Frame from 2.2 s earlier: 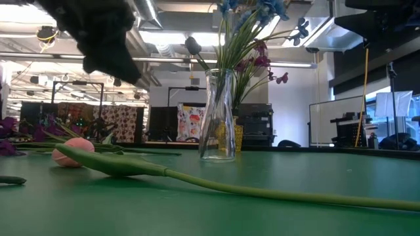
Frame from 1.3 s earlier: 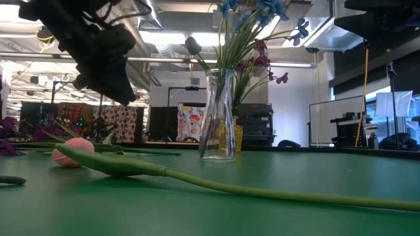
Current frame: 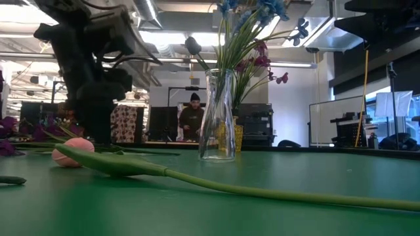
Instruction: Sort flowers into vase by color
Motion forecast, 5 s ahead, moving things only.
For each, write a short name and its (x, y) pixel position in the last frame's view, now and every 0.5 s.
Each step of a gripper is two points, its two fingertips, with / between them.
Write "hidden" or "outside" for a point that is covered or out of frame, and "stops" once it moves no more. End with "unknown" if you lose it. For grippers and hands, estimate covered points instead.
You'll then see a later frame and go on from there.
purple flower bunch: (43, 139) (42, 139) (42, 139) (42, 139) (42, 139) (41, 139) (42, 138) (51, 130) (60, 122) (74, 102) (86, 67)
robot's left gripper: (103, 143)/(109, 145) (100, 142)/(106, 144) (106, 130)/(111, 133) (94, 133)/(99, 136) (93, 136)/(97, 139) (91, 150)/(94, 155) (92, 152)/(93, 154) (103, 139)/(103, 139) (110, 130)/(111, 130) (119, 107)/(119, 107) (125, 71)/(126, 71)
robot's right gripper: (345, 8)/(335, 24) (345, 8)/(335, 25) (344, 15)/(334, 31) (342, 18)/(333, 34) (342, 18)/(333, 34) (342, 18)/(333, 34) (341, 19)/(333, 34) (341, 19)/(333, 34) (341, 19)/(333, 35) (337, 13)/(332, 28) outside

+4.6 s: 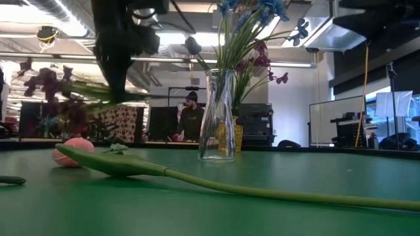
purple flower bunch: (77, 97) (88, 60) (101, 29) (114, 4) (125, 0) (126, 2) (128, 3) (129, 4) (129, 5) (130, 7) (128, 69)
robot's left gripper: (121, 99)/(121, 100) (127, 65)/(127, 65) (130, 35)/(131, 34) outside outside outside outside outside outside outside outside
robot's right gripper: (339, 4)/(333, 21) outside outside outside outside outside outside outside outside outside outside

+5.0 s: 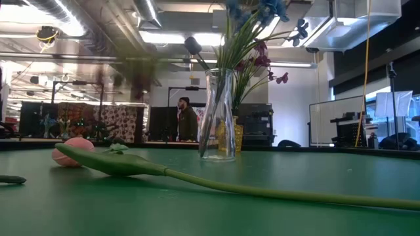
purple flower bunch: (128, 69) (95, 128) (95, 128) (95, 128) (95, 129) (94, 129) (92, 130) (87, 103) (82, 44) (98, 10) (113, 8)
pink tulip with green stem: (177, 174) (152, 174) stops
robot's left gripper: outside outside (150, 5)/outside (147, 92)/(152, 87) (143, 106)/(151, 101) (139, 125)/(146, 124) (140, 123)/(145, 122) (144, 86)/(144, 86) (123, 36)/(123, 35) outside outside

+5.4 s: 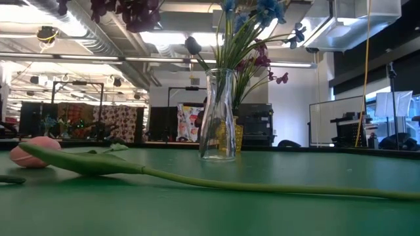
purple flower bunch: (125, 5) (126, 9) (132, 5) (133, 3) (134, 0) hidden hidden hidden hidden hidden (284, 3)

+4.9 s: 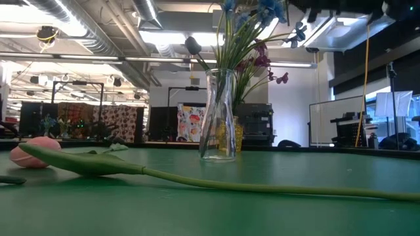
purple flower bunch: (286, 1) (280, 7) (280, 7) hidden hidden hidden hidden hidden hidden hidden hidden
robot's right gripper: outside (282, 24)/(282, 25) (276, 23)/(276, 24) (277, 14)/(277, 15) outside outside outside outside outside outside outside/(259, 4)

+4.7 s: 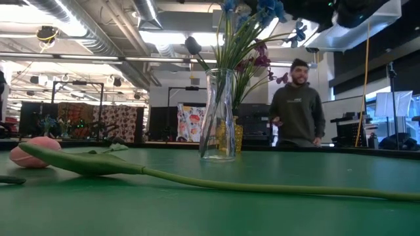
purple flower bunch: hidden hidden (179, 3) (180, 18) (194, 34) (207, 43) (210, 37) (215, 46) (214, 46) (216, 53) (218, 63)
black tulip: (206, 71) (206, 71) (206, 71) (206, 71) (207, 70) (213, 68) stops
robot's left gripper: outside outside outside (184, 38)/(184, 38) (203, 53)/(203, 53) (214, 62)/(214, 62) (220, 57)/(220, 57) (225, 72)/(225, 72) (223, 68)/(223, 68) (222, 74)/(222, 74) (224, 89)/(224, 89)
robot's right gripper: outside (273, 5)/(273, 14) (283, 39)/(284, 45) (283, 44)/(284, 49) (283, 46)/(285, 51) (284, 47)/(285, 52) (280, 55)/(281, 60) (272, 55)/(273, 61) stops

